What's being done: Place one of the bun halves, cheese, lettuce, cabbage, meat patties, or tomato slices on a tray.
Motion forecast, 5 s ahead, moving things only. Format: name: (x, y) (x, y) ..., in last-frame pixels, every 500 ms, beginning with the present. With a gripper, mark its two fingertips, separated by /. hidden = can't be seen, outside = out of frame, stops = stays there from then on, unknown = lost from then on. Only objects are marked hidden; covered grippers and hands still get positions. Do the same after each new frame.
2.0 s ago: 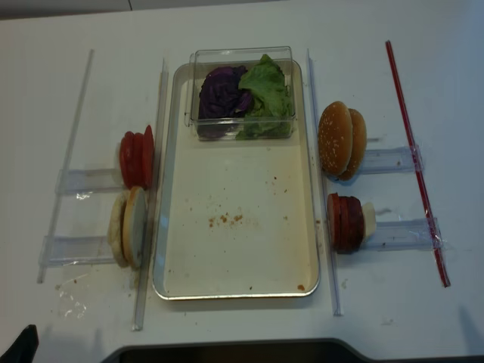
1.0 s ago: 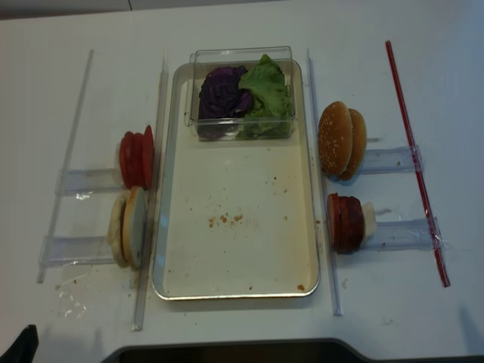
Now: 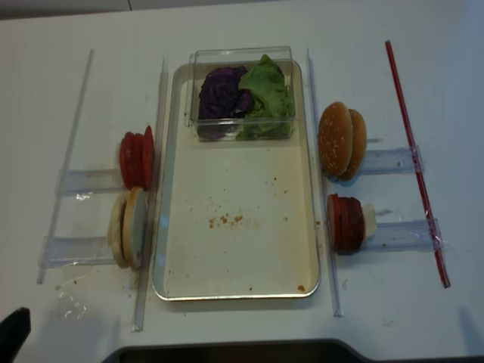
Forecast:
left gripper: (28, 310)/(22, 309) (58, 263)/(44, 300) (89, 231)/(59, 259) (115, 213)/(84, 220) (133, 200)/(105, 203) (149, 189)/(120, 192) (153, 203)/(123, 205) (155, 207)/(124, 209) (152, 212)/(122, 213) (148, 216)/(119, 217) (145, 230)/(118, 229)

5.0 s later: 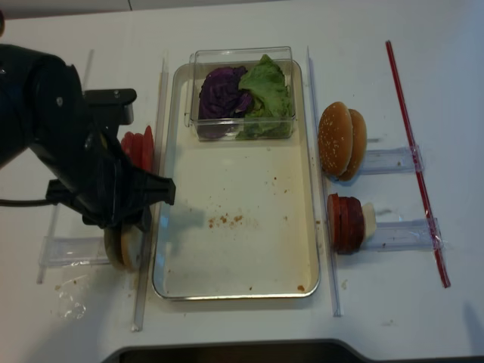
pale bun half with red specks: (133, 228) (132, 228) (131, 227) (130, 227) (148, 207) (170, 182) (193, 166) (216, 176) (231, 198) (233, 210) (235, 204)
left gripper: (145, 230)/(118, 229) (144, 223)/(117, 225) (139, 223)/(117, 224) (134, 222)/(116, 223) (149, 202)/(131, 202) (169, 177)/(150, 177) (191, 161)/(172, 163) (213, 168)/(195, 174) (228, 188)/(211, 195) (230, 201)/(213, 207) (233, 194)/(216, 202)

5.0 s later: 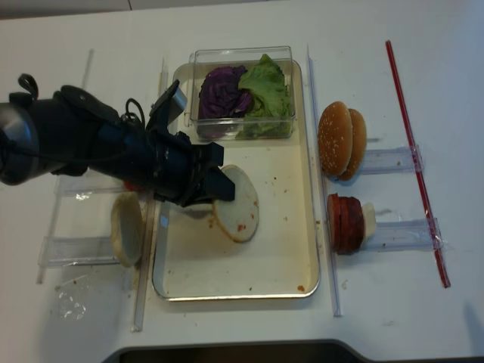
pale bun half with red specks: (235, 203) (231, 207) stops
left gripper: (233, 194)/(216, 201) (239, 194)/(212, 206) (242, 197)/(208, 211) (241, 203)/(207, 216) (241, 201)/(208, 212) (236, 193)/(204, 198) (232, 181)/(199, 183) (198, 178)/(162, 171) (154, 178)/(114, 164) (108, 160)/(64, 149) (67, 185)/(42, 189)

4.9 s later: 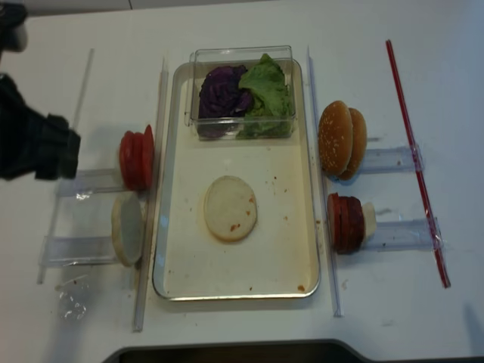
left gripper: (70, 175)/(42, 176) (54, 232)/(40, 256) (49, 287)/(44, 326) (47, 310)/(42, 327) (36, 316)/(30, 315) (33, 326)/(27, 325) (45, 332)/(40, 330) stops

